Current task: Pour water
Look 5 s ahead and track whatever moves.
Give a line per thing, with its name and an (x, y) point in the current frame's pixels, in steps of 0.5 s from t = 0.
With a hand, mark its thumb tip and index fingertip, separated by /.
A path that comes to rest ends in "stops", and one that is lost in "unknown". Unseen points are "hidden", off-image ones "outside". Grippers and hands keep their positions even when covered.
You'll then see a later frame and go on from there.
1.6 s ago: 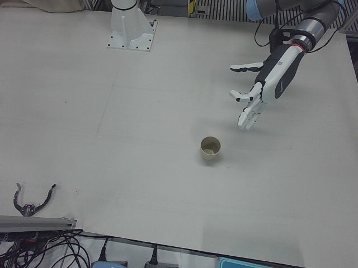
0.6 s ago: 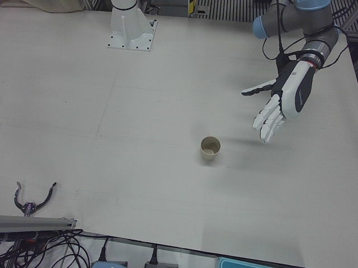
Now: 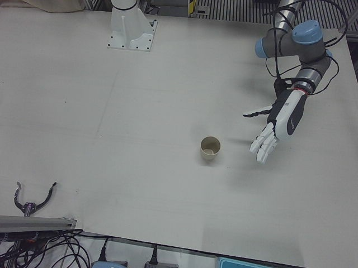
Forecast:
beige cup: (210, 148) (210, 148) (210, 148) (210, 148) (210, 148) (210, 148) (210, 148) (210, 148) (209, 148) (206, 146) (199, 142)
right robot hand: (243, 115)/(250, 151) (234, 122)/(237, 158) (224, 130)/(225, 166) (216, 136)/(213, 172) (213, 137)/(209, 172) (210, 138)/(205, 172) (209, 138)/(202, 172) (208, 139)/(199, 171) (207, 139)/(198, 171) (205, 138)/(195, 170) (200, 136)/(187, 168)

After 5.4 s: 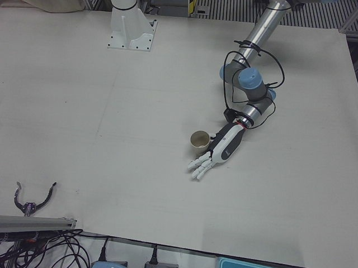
beige cup: (200, 142) (201, 142) (203, 141) (206, 140) (209, 138) (213, 137) (213, 131) (212, 124) (214, 120) (219, 120) (223, 120)
right robot hand: (200, 136)/(188, 168) (201, 137)/(188, 164) (203, 136)/(193, 151) (206, 134)/(197, 148) (209, 132)/(200, 147) (213, 130)/(203, 145) (213, 124)/(203, 139) (213, 118)/(202, 133) (215, 115)/(204, 129) (219, 114)/(209, 129) (223, 113)/(214, 129)

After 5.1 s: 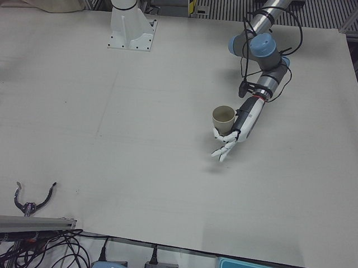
beige cup: (224, 119) (225, 119) (226, 119) (227, 119) (226, 119) (225, 119) (219, 117) (177, 105) (136, 93) (96, 82) (90, 79)
right robot hand: (224, 113)/(214, 129) (225, 113)/(215, 129) (226, 112)/(216, 129) (227, 112)/(217, 128) (226, 112)/(217, 128) (225, 112)/(215, 127) (219, 110)/(209, 126) (177, 100)/(167, 114) (136, 89)/(125, 103) (96, 79)/(85, 92) (91, 76)/(79, 88)

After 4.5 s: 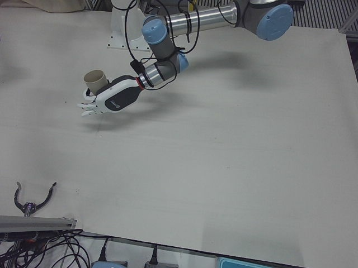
beige cup: (97, 82) (90, 79) (84, 76) (79, 74) (79, 75) (89, 82) (107, 90) (126, 97) (142, 103) (149, 105) (157, 112)
white paper cup: hidden hidden hidden (9, 52) (15, 40) hidden hidden hidden (0, 110) (0, 110) (0, 116)
right robot hand: (97, 79)/(85, 92) (91, 76)/(79, 88) (85, 74)/(74, 85) (81, 72)/(69, 83) (80, 72)/(68, 85) (90, 78)/(78, 92) (109, 85)/(97, 100) (127, 91)/(115, 107) (143, 96)/(131, 113) (150, 98)/(138, 114) (158, 105)/(147, 120)
left robot hand: outside outside outside (4, 41)/(19, 62) (10, 28)/(27, 52) outside outside outside outside (4, 94)/(0, 116) outside

